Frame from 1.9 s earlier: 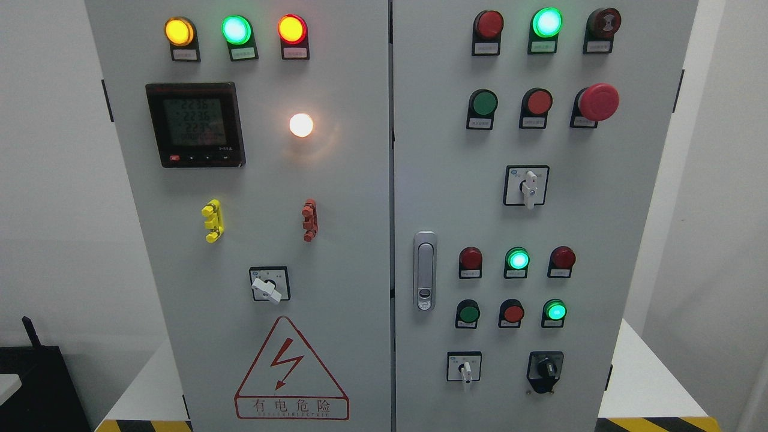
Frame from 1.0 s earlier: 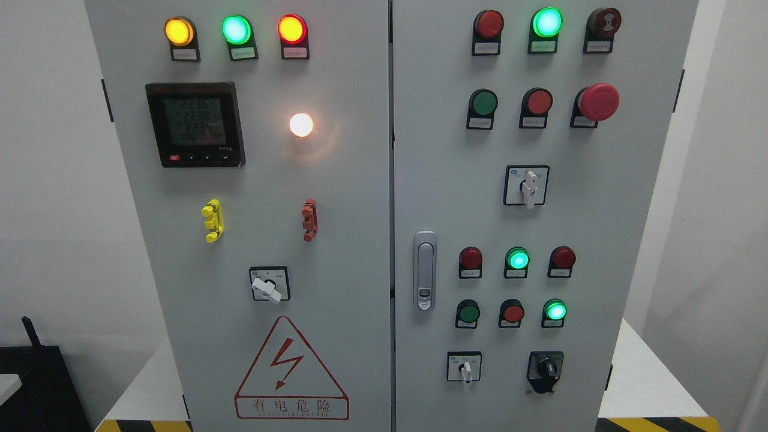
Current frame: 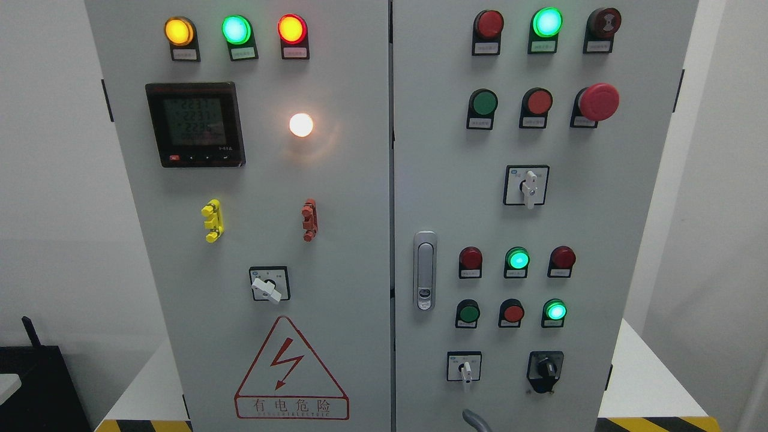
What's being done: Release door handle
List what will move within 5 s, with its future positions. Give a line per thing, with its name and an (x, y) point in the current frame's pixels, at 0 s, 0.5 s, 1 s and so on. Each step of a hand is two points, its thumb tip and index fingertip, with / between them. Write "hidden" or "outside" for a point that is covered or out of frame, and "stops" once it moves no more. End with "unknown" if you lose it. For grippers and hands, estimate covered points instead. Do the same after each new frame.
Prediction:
grey five-fingered robot hand: (446, 431)/(466, 413) (432, 420)/(453, 378) (417, 407)/(440, 344) (406, 391)/(427, 322) (404, 384)/(426, 317) (402, 374)/(424, 308) stops

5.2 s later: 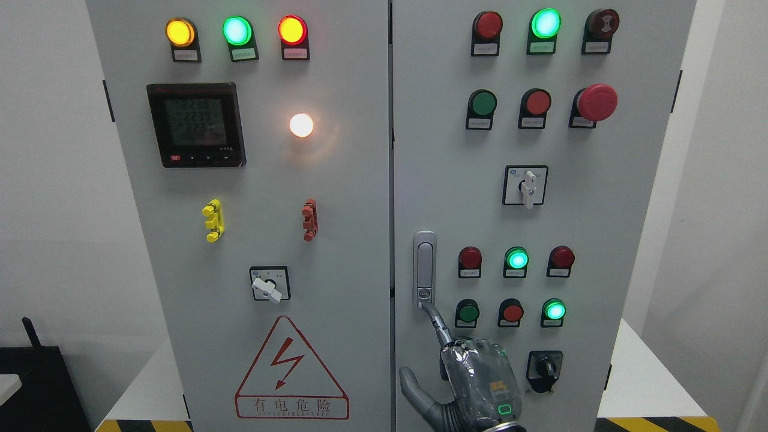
grey five-fingered robot hand: (404, 370)/(425, 304) (404, 371)/(425, 304) (404, 369)/(425, 303) (404, 366)/(426, 300) (401, 367)/(420, 303) (399, 365)/(417, 316) (407, 353)/(432, 336) (415, 342)/(446, 356) (415, 325)/(450, 348) (413, 311)/(450, 337) (409, 305)/(447, 331)

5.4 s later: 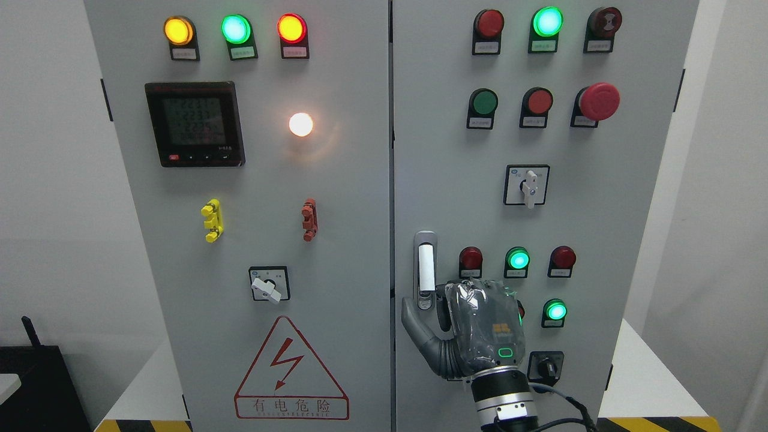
grey five-fingered robot hand: (407, 300)/(444, 326) (408, 297)/(445, 323) (414, 292)/(448, 320) (417, 290)/(452, 319) (420, 289)/(455, 318) (424, 288)/(459, 318) (430, 290)/(464, 317) (439, 292)/(469, 317) (444, 290)/(473, 316) (448, 288)/(475, 315) (449, 285)/(477, 314)

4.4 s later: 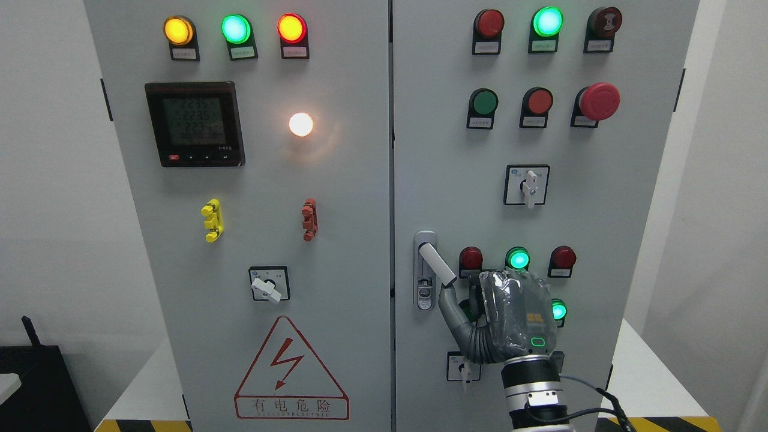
grey five-fingered robot hand: (448, 288)/(475, 316) (449, 286)/(476, 314) (451, 283)/(479, 311) (452, 280)/(481, 308) (453, 277)/(483, 305) (456, 273)/(486, 302) (457, 272)/(487, 300) (458, 276)/(489, 305) (458, 287)/(490, 318) (488, 302)/(509, 307) (517, 317)/(528, 296)

